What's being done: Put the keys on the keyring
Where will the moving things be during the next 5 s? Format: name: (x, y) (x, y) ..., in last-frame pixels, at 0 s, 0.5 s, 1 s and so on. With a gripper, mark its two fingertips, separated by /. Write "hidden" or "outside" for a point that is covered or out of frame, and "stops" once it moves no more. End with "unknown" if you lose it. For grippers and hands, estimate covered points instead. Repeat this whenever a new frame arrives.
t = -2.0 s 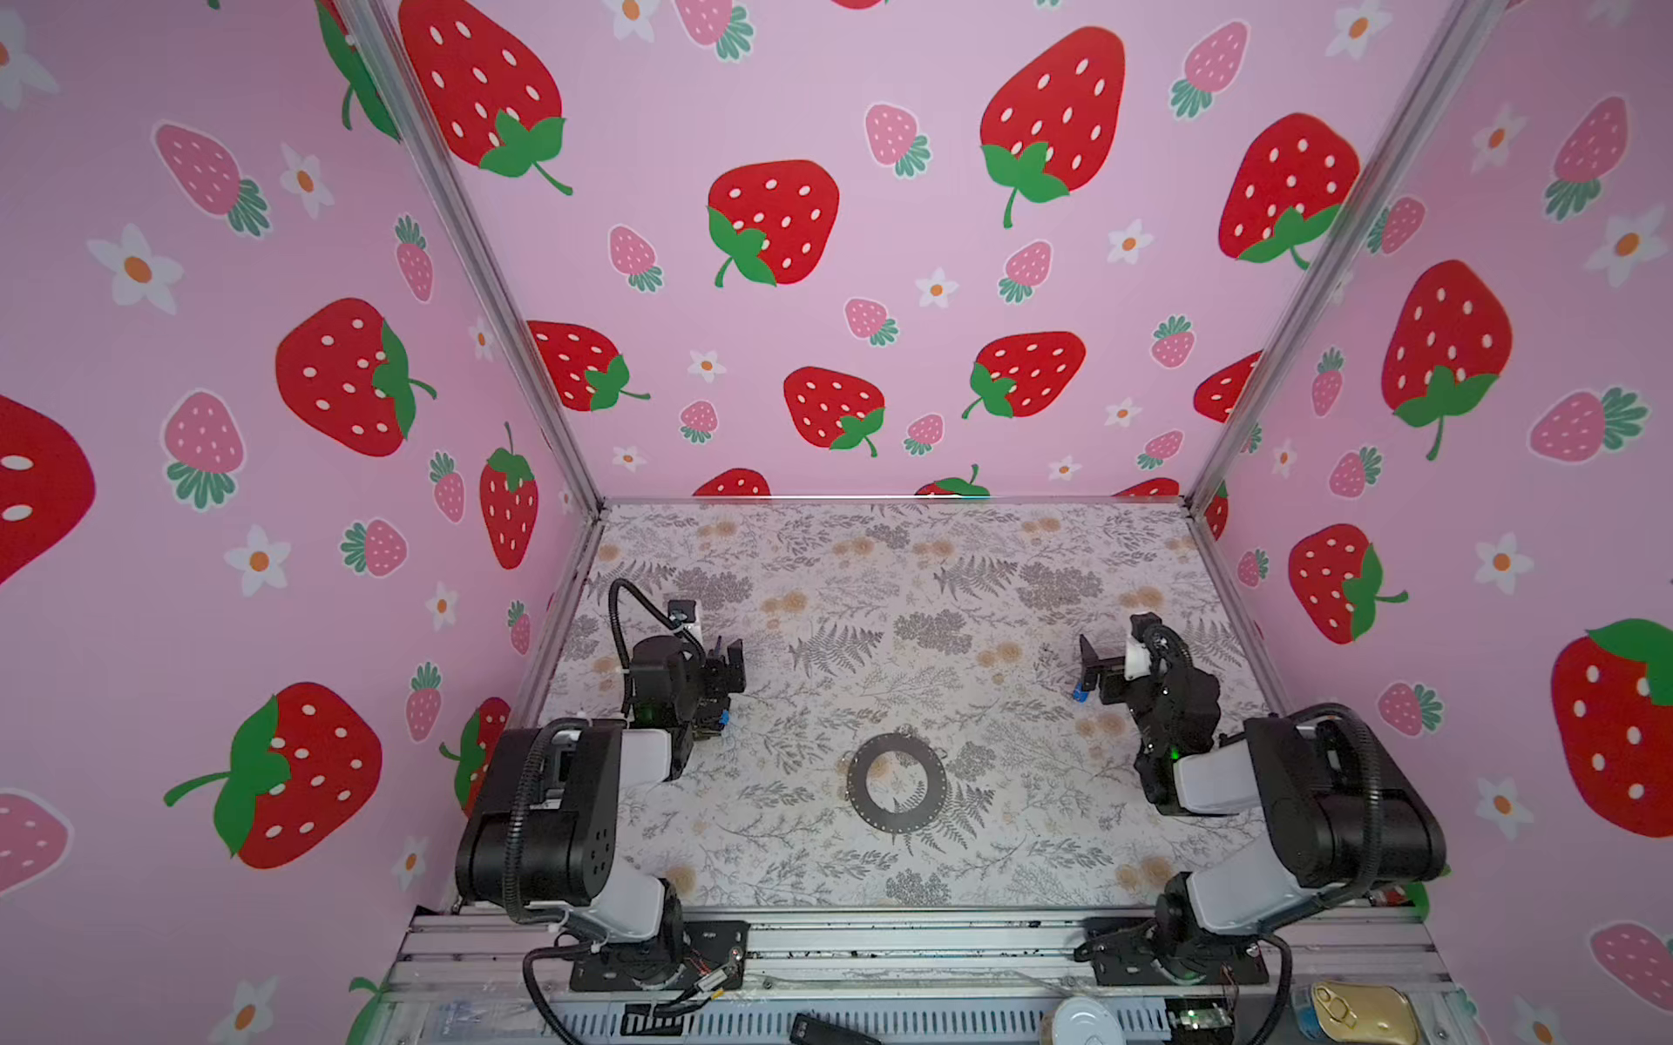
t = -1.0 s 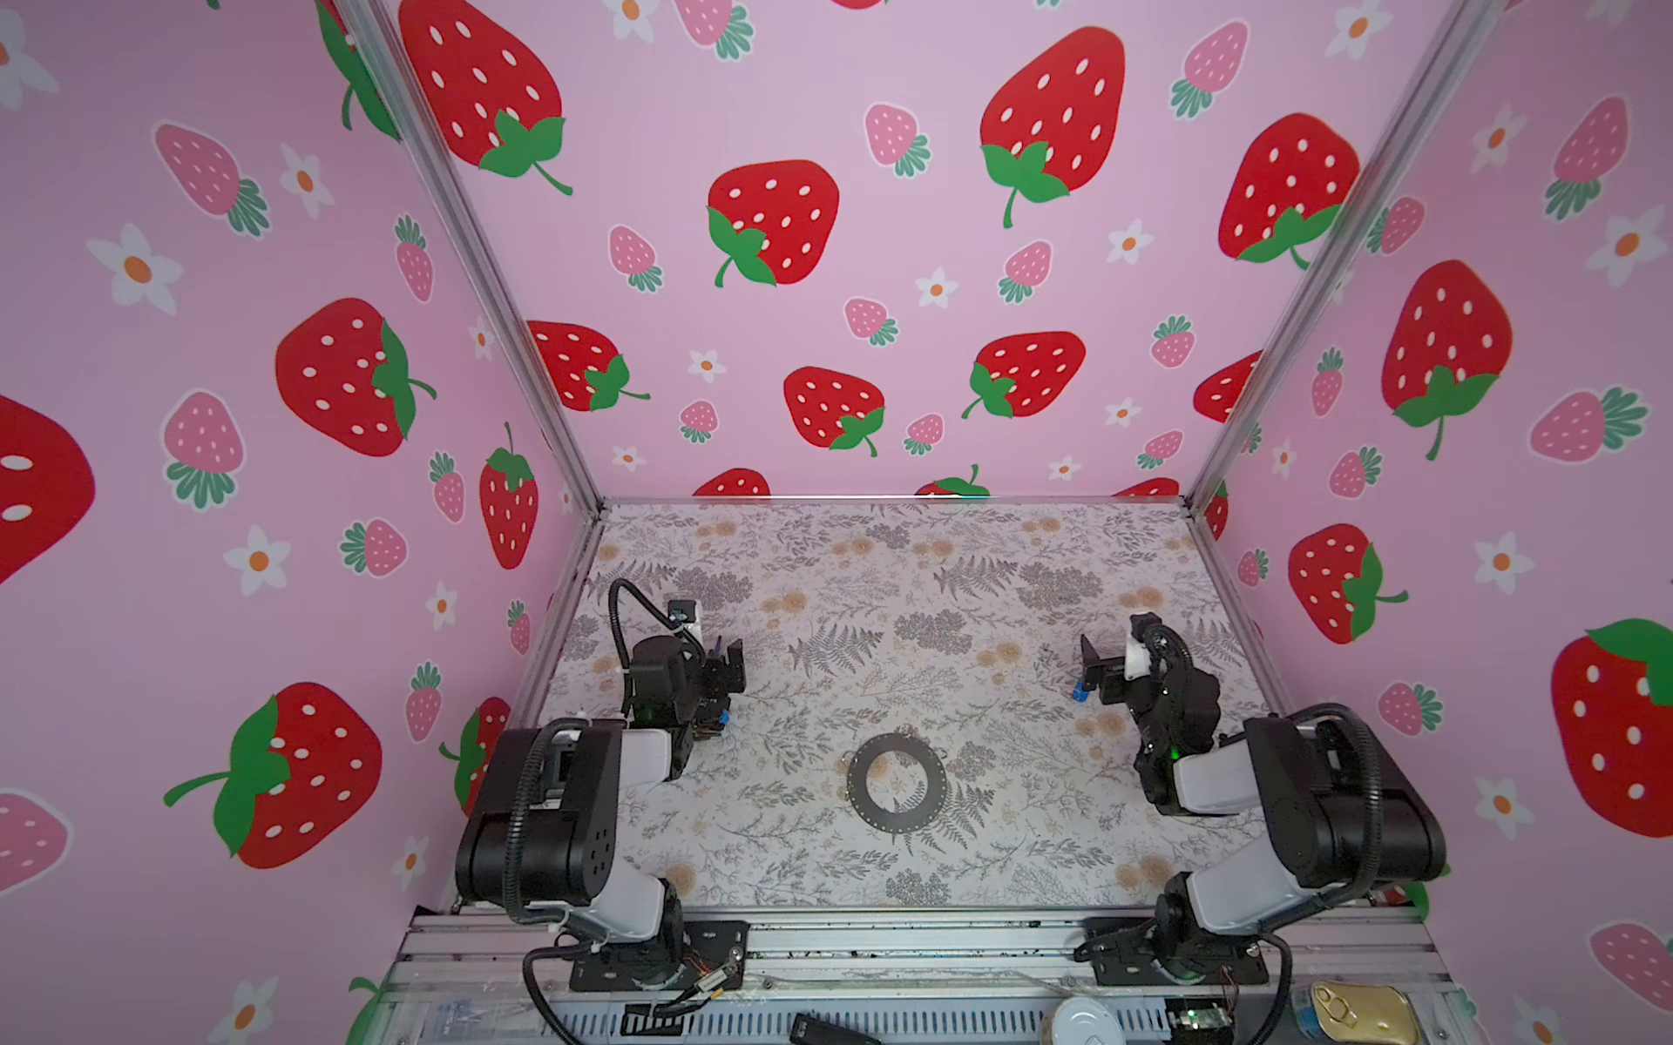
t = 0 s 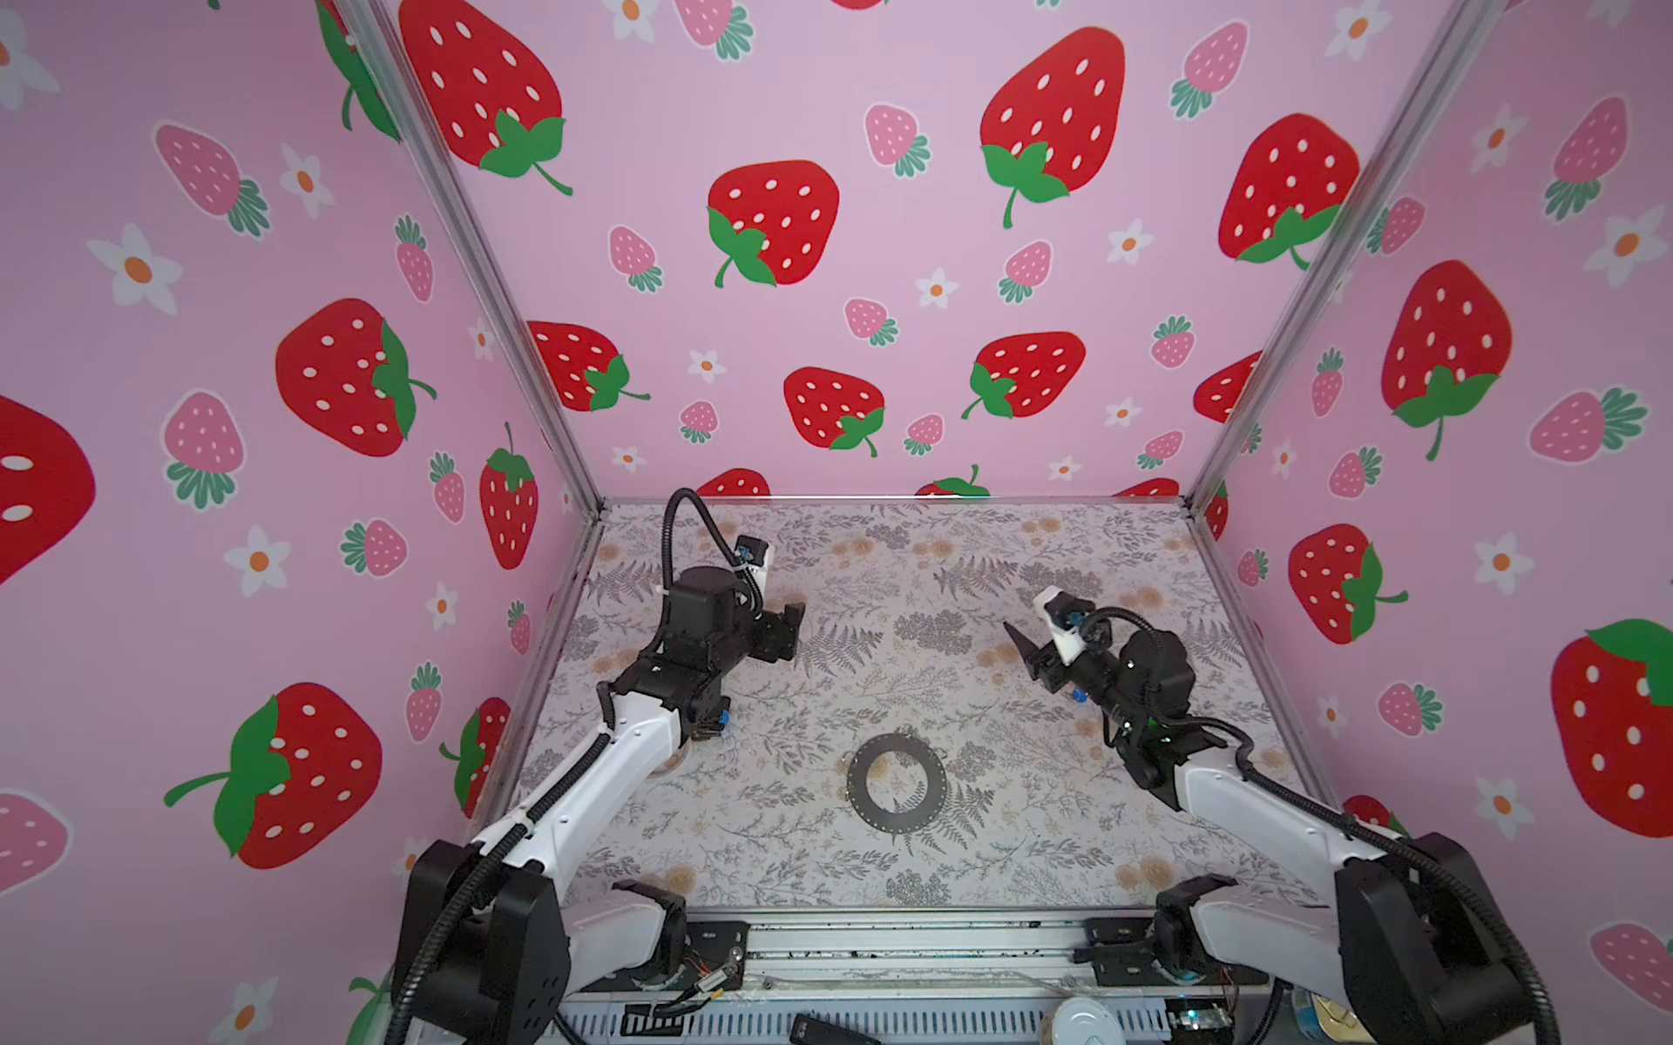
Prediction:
robot's left gripper: (746, 587)/(798, 603) (781, 647)/(821, 678) (810, 672)/(837, 709) (823, 686)/(844, 727) (824, 687)/(844, 728) (825, 689)/(845, 730) (826, 692)/(845, 733) (826, 692)/(846, 733) (864, 714)/(874, 749) (878, 743)/(883, 772) (901, 756)/(904, 779)
robot's right gripper: (1009, 621)/(1045, 593) (960, 726)/(964, 704) (955, 772)/(954, 760) (957, 768)/(957, 759) (950, 757)/(950, 746) (946, 760)/(946, 749) (944, 761)/(944, 757) (944, 754)/(944, 754) (932, 740)/(932, 740) (927, 752)/(927, 752) (927, 755)/(927, 755)

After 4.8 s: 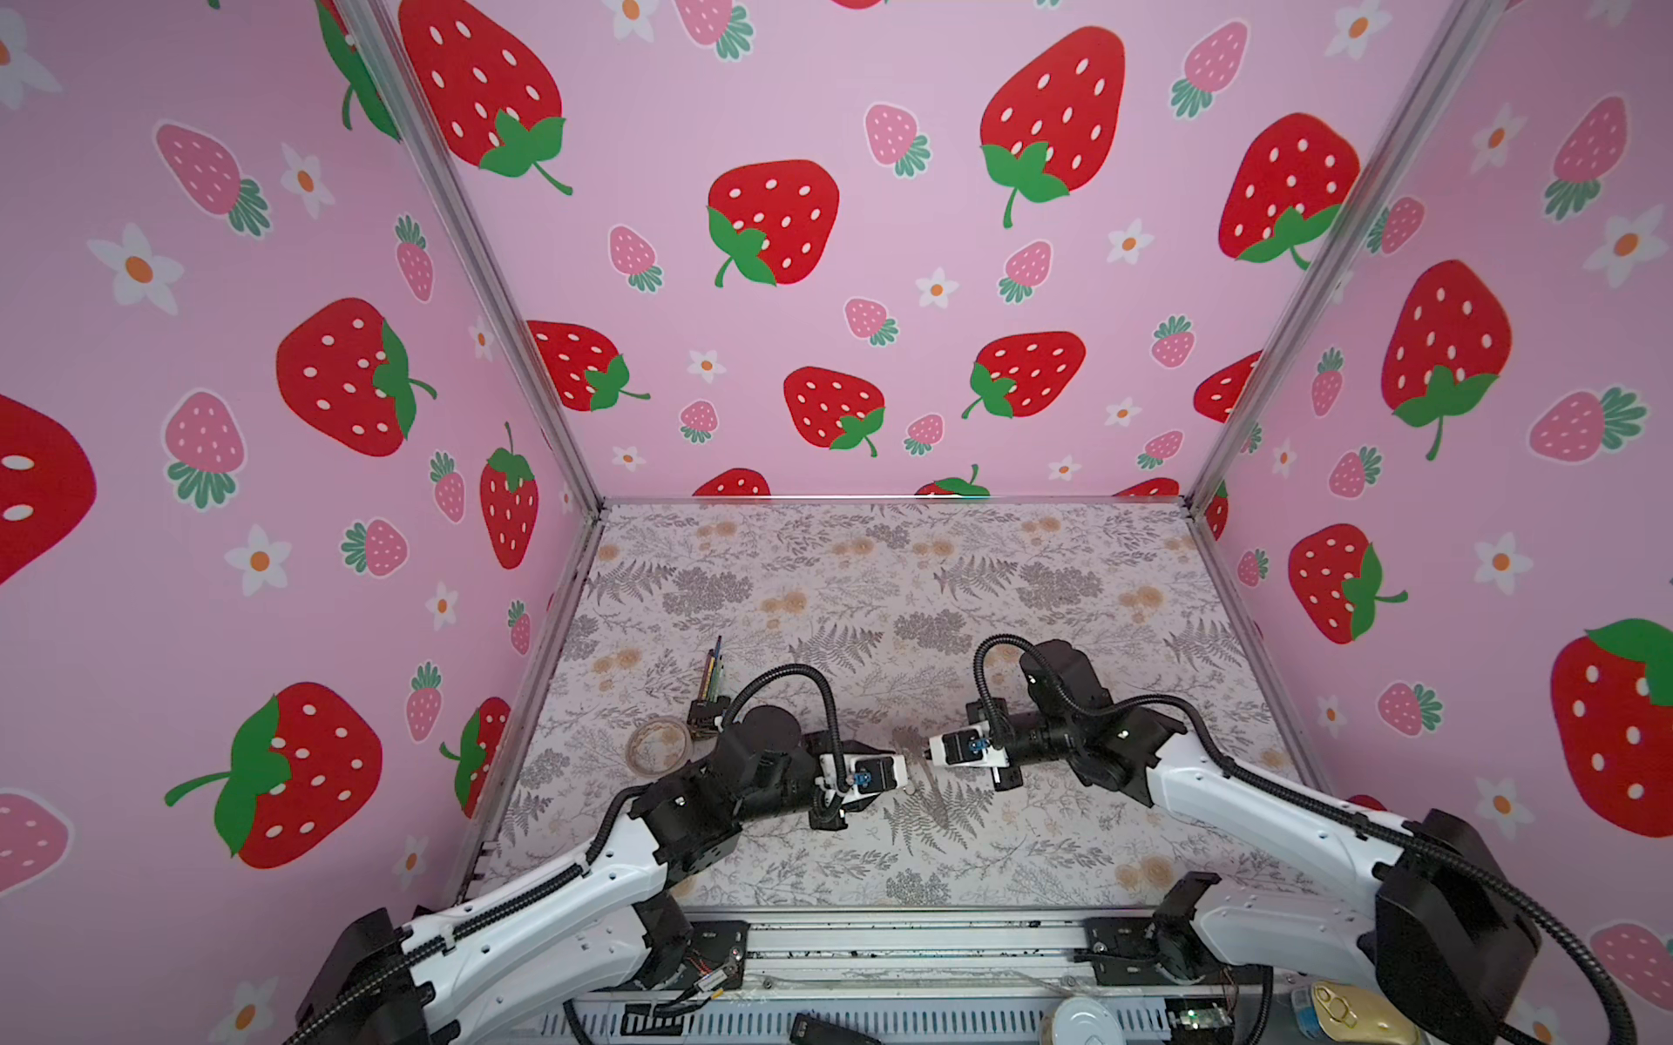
robot's left gripper: (893, 754)/(896, 779) (909, 751)/(913, 771) (916, 745)/(920, 761) (918, 743)/(922, 758) (917, 750)/(920, 765) (921, 757)/(921, 758) (918, 752)/(918, 752) (923, 754)/(923, 755) stops
robot's right gripper: (928, 755)/(928, 755) (927, 756)/(927, 756) (927, 757)/(927, 757) (927, 756)/(927, 756) (929, 755)/(929, 755) (930, 761)/(927, 739) (961, 711)/(972, 681) (950, 737)/(952, 723) (945, 753)/(946, 742) (942, 766)/(941, 755) (940, 764)/(940, 755)

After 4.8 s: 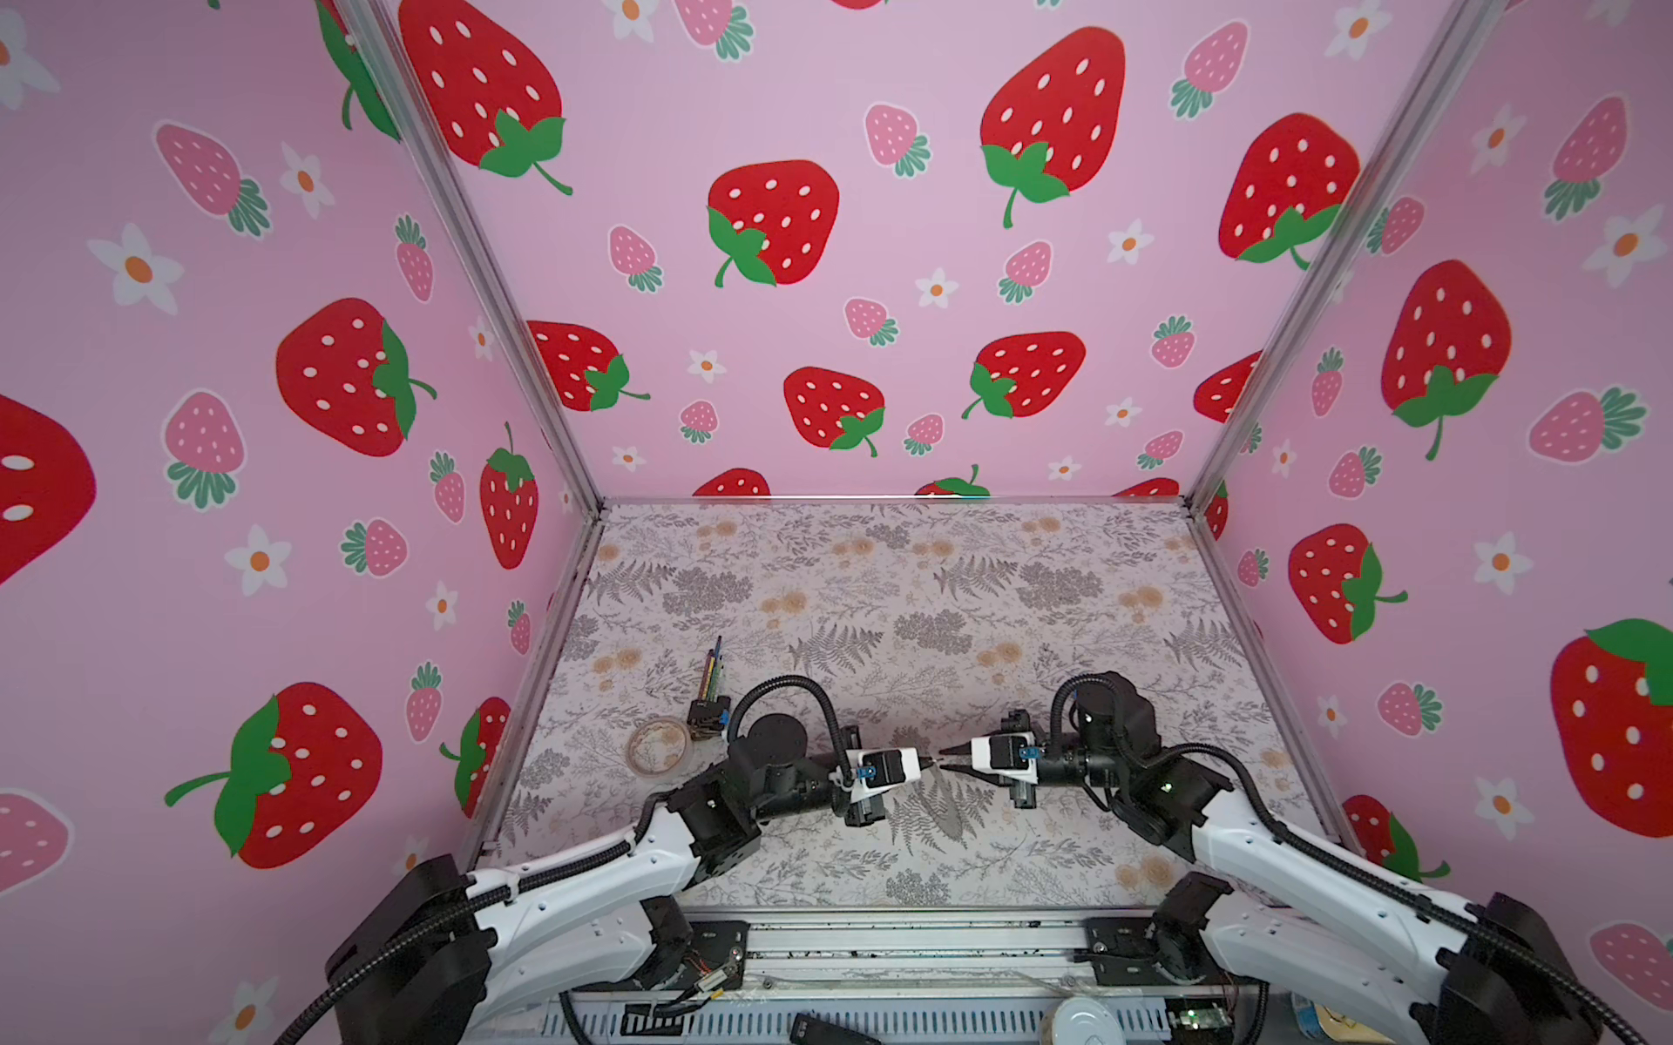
robot's left gripper: (929, 762)/(930, 763) (930, 763)/(930, 763) (915, 737)/(920, 768) (912, 748)/(916, 773) (923, 744)/(926, 767) (930, 738)/(934, 757) stops
robot's right gripper: (941, 766)/(941, 754) (937, 762)/(937, 761) (940, 755)/(940, 755) (942, 745)/(942, 745) (941, 748)/(941, 748) (944, 742)/(944, 742) stops

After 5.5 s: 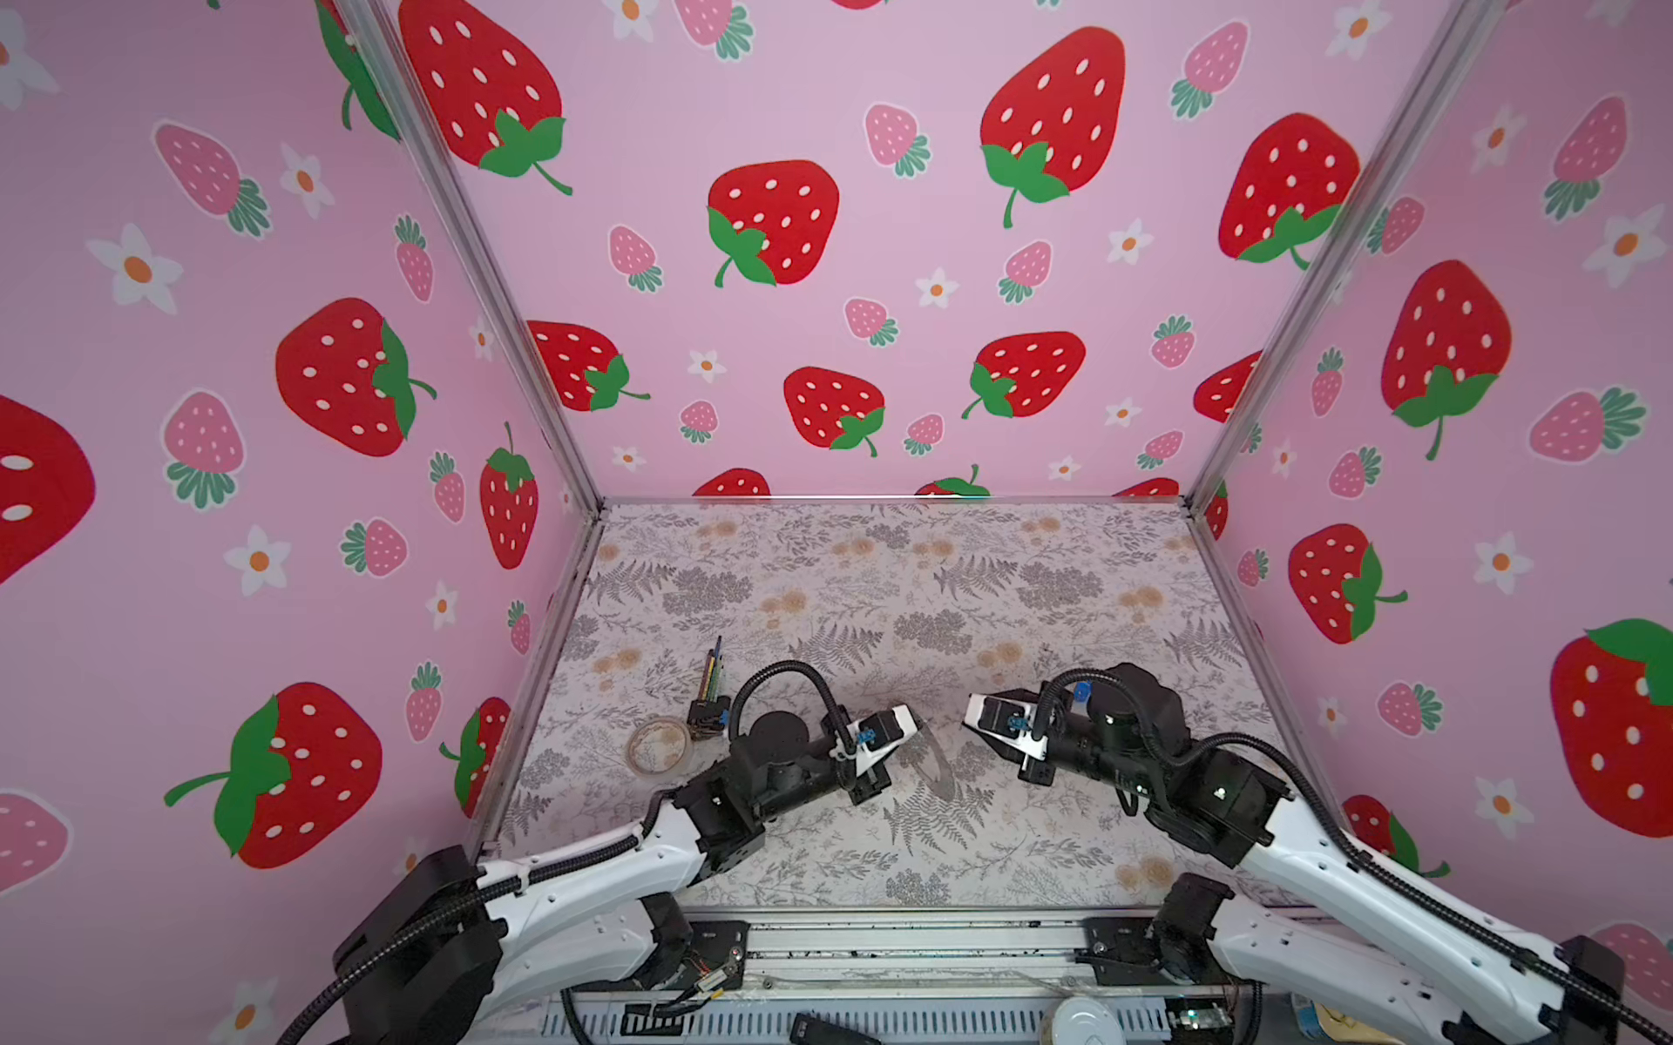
robot's right gripper: (965, 721)/(972, 697) (953, 697)/(966, 672) (943, 717)/(950, 699) (937, 719)/(940, 709) (936, 724)/(939, 714) (936, 727)/(936, 726) stops

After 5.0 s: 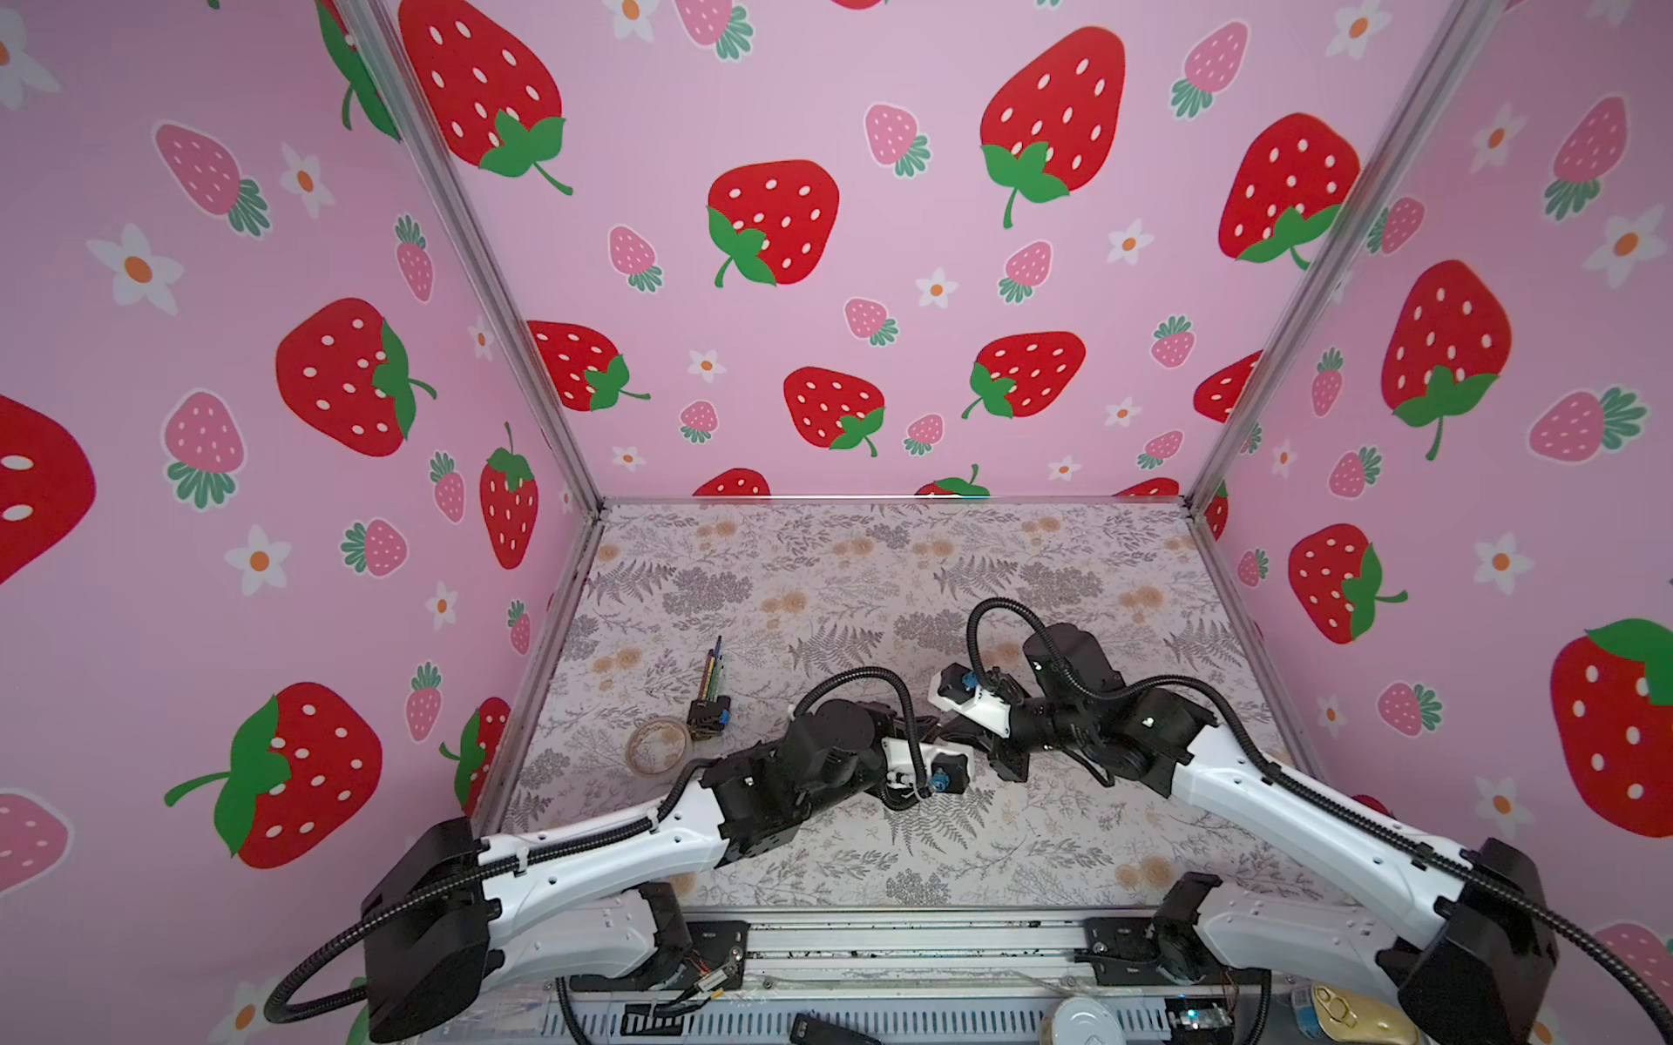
robot's right gripper: (942, 734)/(942, 734) (947, 726)/(949, 720) (956, 723)/(963, 699) (949, 715)/(954, 697) (943, 721)/(946, 709) (945, 718)/(946, 713) (944, 724)/(946, 715) (946, 726)/(946, 726) stops

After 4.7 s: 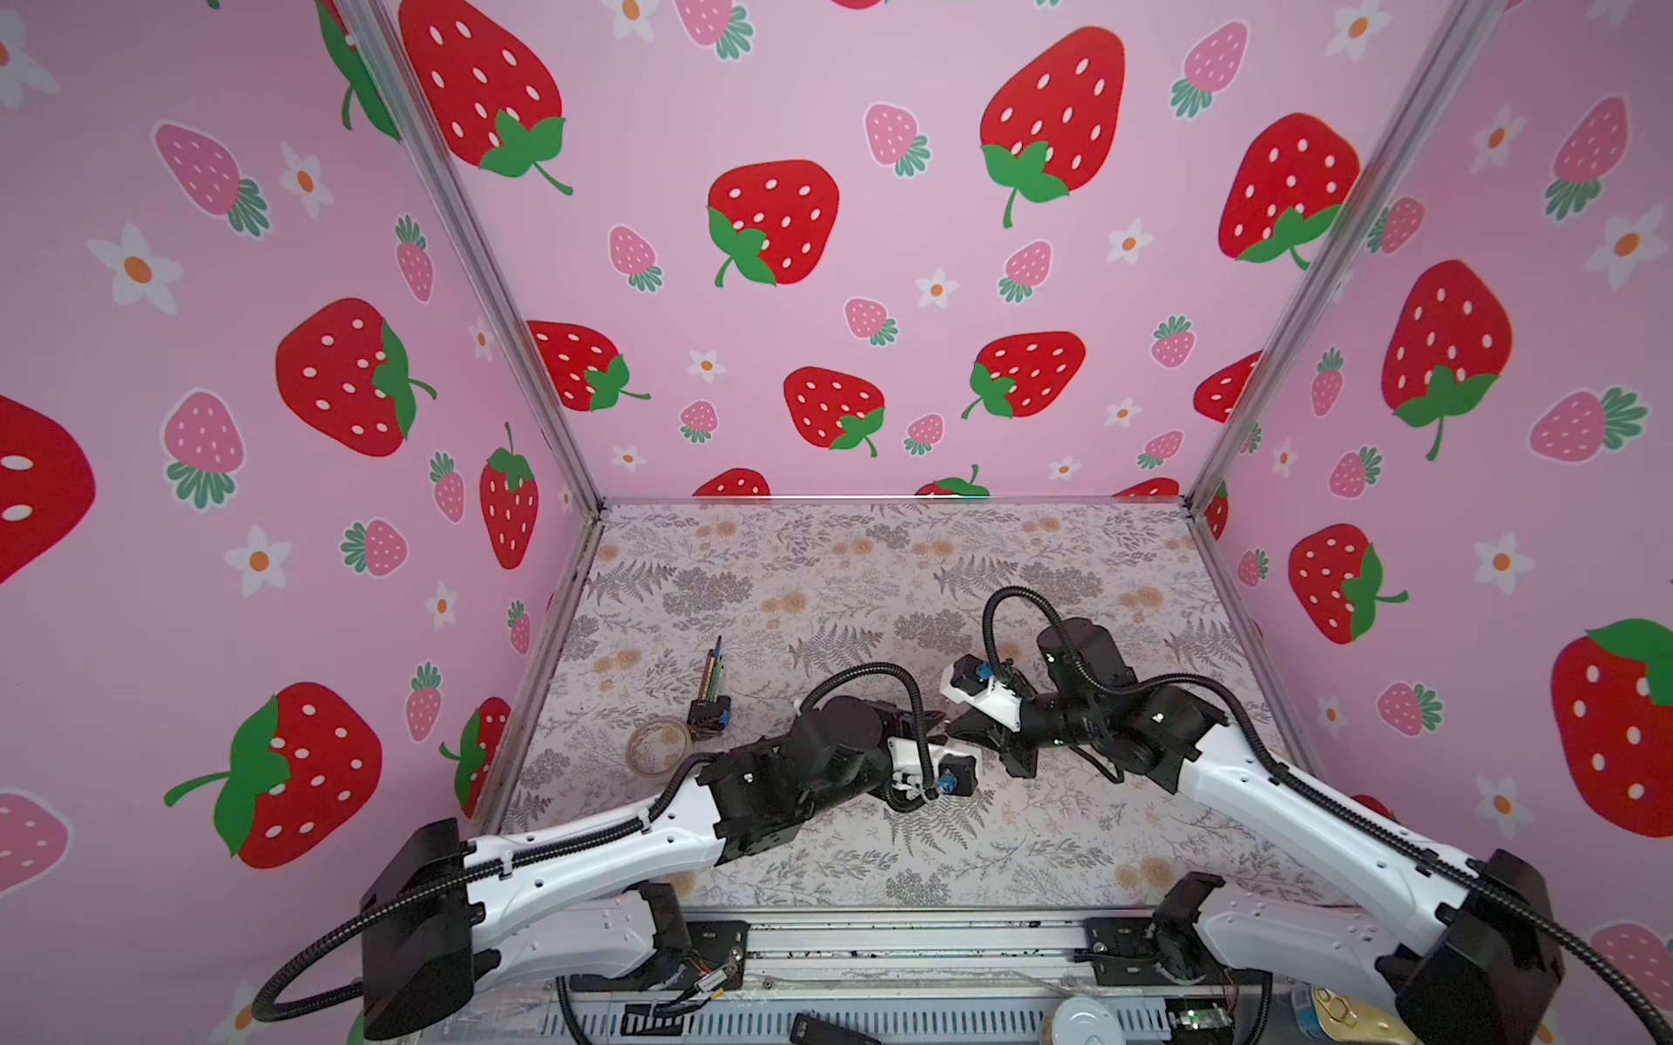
robot's right gripper: (950, 730)/(950, 730) (950, 730)/(950, 730) (951, 728)/(951, 728) (955, 727)/(960, 702) (961, 724)/(968, 693) (961, 725)/(966, 705) (953, 726)/(955, 712) stops

